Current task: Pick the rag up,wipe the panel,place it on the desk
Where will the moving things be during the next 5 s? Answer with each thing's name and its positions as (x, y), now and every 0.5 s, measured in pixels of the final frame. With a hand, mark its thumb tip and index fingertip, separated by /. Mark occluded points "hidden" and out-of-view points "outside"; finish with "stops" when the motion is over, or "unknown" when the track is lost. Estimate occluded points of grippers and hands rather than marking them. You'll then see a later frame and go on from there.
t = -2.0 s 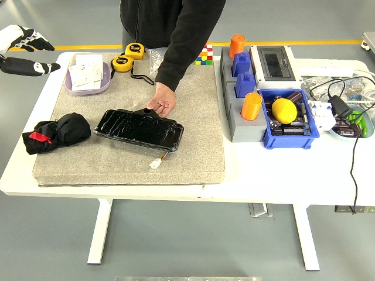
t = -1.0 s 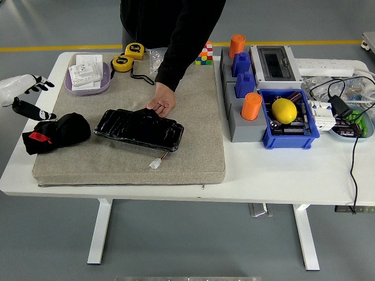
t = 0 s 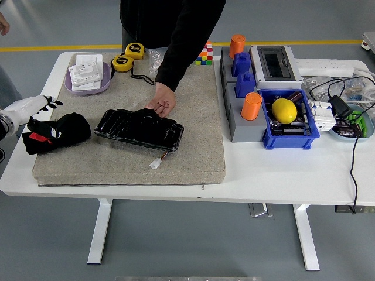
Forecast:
black rag with red patch: (58, 133) (58, 133) (58, 133) (59, 134) (60, 138) (60, 140) (60, 141) (60, 140) (61, 132) (69, 124) (83, 123)
left robot hand: (63, 136)/(63, 104) (68, 144)/(67, 113) (67, 145)/(64, 114) (67, 148)/(60, 119) (70, 146)/(61, 122) (71, 144)/(61, 123) (72, 144)/(59, 125) (72, 141)/(57, 124) (73, 133)/(58, 115) (82, 125)/(66, 107) (95, 123)/(79, 105)
human hand (bystander) on the left: (1, 30)/(3, 35) (2, 40)/(8, 44) outside outside outside outside outside outside outside (28, 48)/(34, 52) (48, 53)/(55, 59)

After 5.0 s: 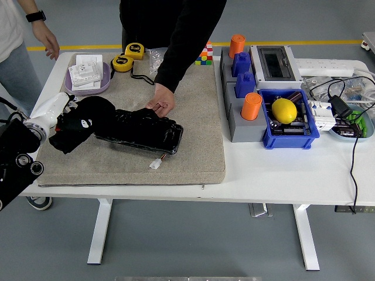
black rag with red patch: (83, 123) (94, 124) (105, 126) (121, 130) (134, 134) (146, 137) (156, 141) (161, 143) (158, 143) (148, 139) (141, 136)
left robot hand: (95, 123)/(79, 105) (105, 124)/(89, 107) (117, 128)/(101, 109) (133, 131)/(118, 112) (146, 136)/(134, 115) (158, 141)/(148, 118) (168, 145)/(160, 121) (174, 148)/(167, 123) (170, 147)/(164, 122) (161, 142)/(153, 118) (153, 140)/(145, 115)
human hand (bystander) on the left: (48, 53)/(55, 59) (12, 24)/(15, 29) outside outside outside outside outside outside outside outside outside

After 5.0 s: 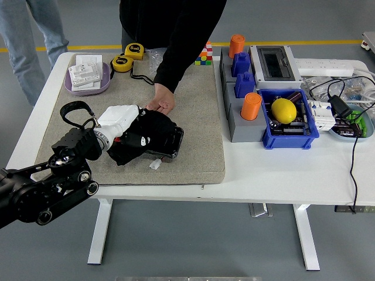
black rag with red patch: (141, 136) (131, 131) (118, 127) (108, 124) (99, 119) (96, 119) (108, 122) (127, 128) (142, 133) (154, 137) (157, 139)
left robot hand: (153, 140)/(145, 115) (143, 134)/(133, 109) (131, 129)/(121, 105) (121, 125)/(110, 101) (111, 121)/(100, 97) (108, 121)/(96, 97) (120, 124)/(109, 100) (139, 131)/(130, 107) (153, 137)/(146, 112) (165, 141)/(159, 116) (169, 143)/(164, 118)

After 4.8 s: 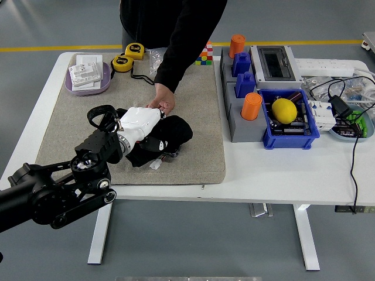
black rag with red patch: (159, 140) (155, 137) (143, 132) (124, 124) (111, 122) (103, 120) (115, 124) (134, 129) (147, 135) (156, 140) (152, 138)
left robot hand: (171, 144)/(165, 119) (167, 141)/(161, 117) (154, 135)/(146, 111) (135, 126)/(125, 102) (122, 123)/(112, 100) (115, 122)/(103, 99) (127, 126)/(116, 102) (145, 132)/(136, 108) (159, 139)/(152, 115) (167, 145)/(162, 120) (163, 142)/(157, 118)

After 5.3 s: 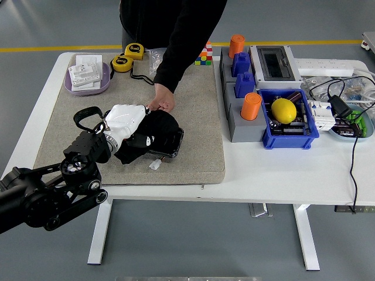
black rag with red patch: (146, 135) (136, 132) (123, 128) (109, 125) (96, 121) (82, 119) (66, 120) (62, 134) (64, 140) stops
left robot hand: (157, 139)/(150, 115) (147, 135)/(139, 111) (134, 131)/(125, 107) (120, 127)/(111, 103) (106, 123)/(96, 100) (92, 120)/(79, 98) (77, 120)/(61, 98) (73, 134)/(56, 114) (75, 140)/(60, 120) (75, 139)/(60, 118) (81, 132)/(66, 112)

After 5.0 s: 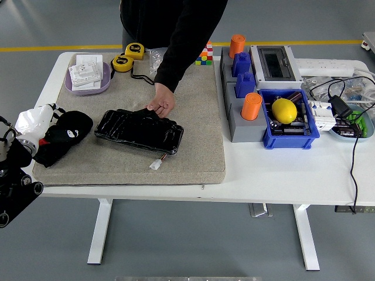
left robot hand: (81, 132)/(66, 112) (83, 124)/(65, 107) (95, 91)/(73, 73) (100, 64)/(79, 46) (91, 63)/(75, 52) (90, 64)/(86, 57) (76, 50)/(78, 47) (73, 53)/(75, 53) (67, 57)/(68, 56) (69, 63)/(70, 61) (70, 67)/(71, 65)

